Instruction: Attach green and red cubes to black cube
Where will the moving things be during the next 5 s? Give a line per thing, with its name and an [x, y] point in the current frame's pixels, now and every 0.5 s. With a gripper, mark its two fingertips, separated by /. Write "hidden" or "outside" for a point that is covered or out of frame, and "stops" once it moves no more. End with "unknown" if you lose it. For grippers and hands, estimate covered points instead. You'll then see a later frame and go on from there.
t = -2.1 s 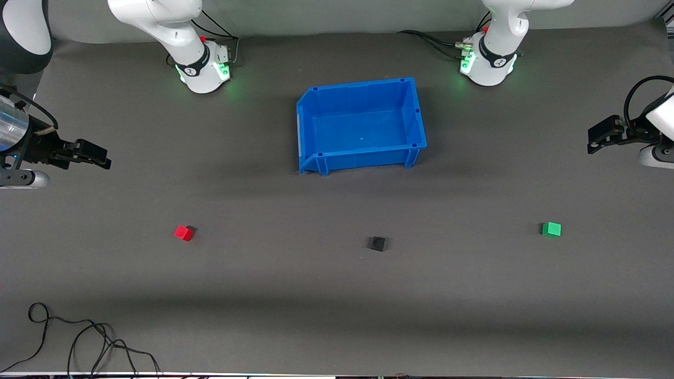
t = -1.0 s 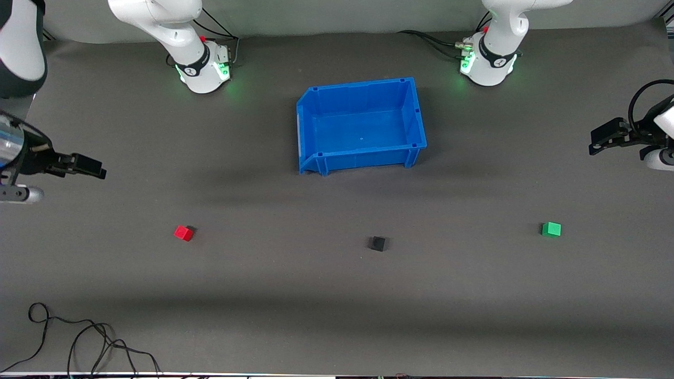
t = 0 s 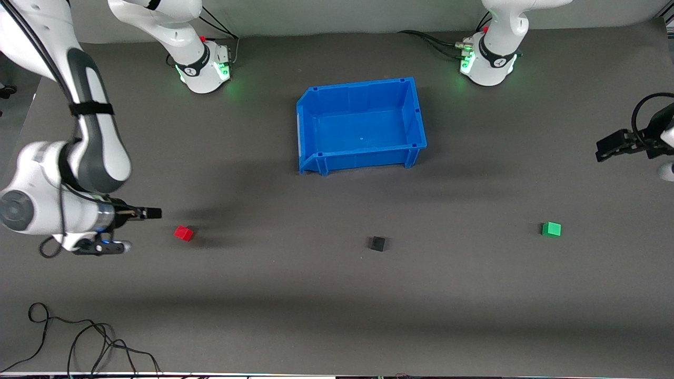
red cube: [184, 233] [184, 233] [184, 233] [184, 233] [192, 236] [200, 239] [247, 236] [272, 242] [291, 245] [317, 246] [340, 245]
green cube: [551, 230] [551, 230] [551, 230] [551, 230] [551, 230] [551, 230] [551, 229] [544, 232] [520, 240] [470, 239] [430, 238]
robot's left gripper: [599, 157]/[647, 155] [605, 178]/[638, 154] [624, 202]/[629, 166] [583, 232]/[585, 199] [571, 249]/[572, 218] [554, 241]/[558, 214] [553, 238]/[556, 219] [554, 236]/[555, 225] [525, 248]/[524, 236] [474, 246]/[473, 234] [429, 246]/[430, 235]
robot's right gripper: [129, 215]/[159, 214] [151, 235]/[178, 236] [173, 235]/[193, 239] [173, 234]/[191, 238] [176, 236]/[186, 238] [193, 239]/[203, 245] [242, 235]/[250, 244] [269, 239]/[273, 250] [287, 240]/[289, 252] [316, 243]/[315, 255] [341, 239]/[339, 251]

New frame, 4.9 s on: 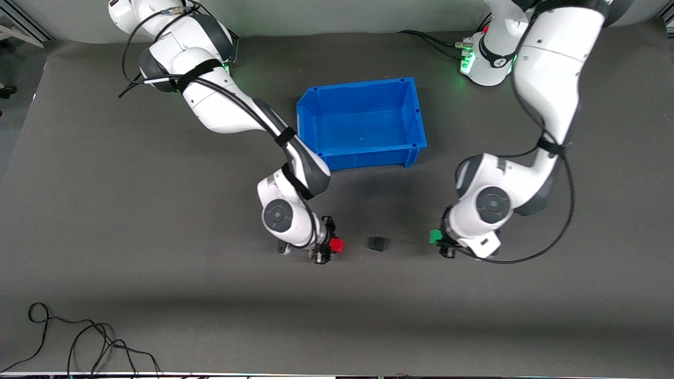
red cube: [336, 245] [350, 245] [363, 245] stops
green cube: [436, 237] [414, 241] [397, 244] [392, 246] stops
robot's left gripper: [440, 245]/[441, 233] [409, 248]/[411, 237] [400, 253]/[402, 242] [396, 254]/[397, 244] [394, 261]/[399, 235] [395, 262]/[400, 235] [417, 273]/[422, 245] [477, 275]/[487, 243] [567, 219]/[589, 187] [628, 171]/[661, 145] [613, 168]/[651, 148]
robot's right gripper: [335, 240]/[333, 252] [352, 239]/[350, 251] [364, 240]/[361, 252] [364, 240]/[361, 252] [364, 240]/[361, 251] [365, 236]/[361, 252] [346, 229]/[346, 259] [252, 232]/[266, 260] [202, 230]/[223, 255] [175, 213]/[201, 233] [155, 206]/[187, 217]

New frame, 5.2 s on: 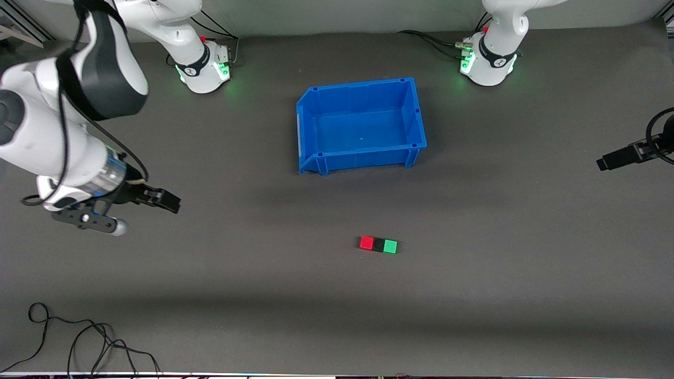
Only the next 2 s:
robot's left gripper: [602, 165]/[644, 151] [610, 160]/[660, 163] [607, 149]/[656, 154] [594, 139]/[643, 144] [590, 140]/[638, 145]
robot's right gripper: [143, 202]/[177, 210] [114, 192]/[150, 198] [111, 190]/[147, 196] [89, 175]/[127, 179] [79, 171]/[118, 174]

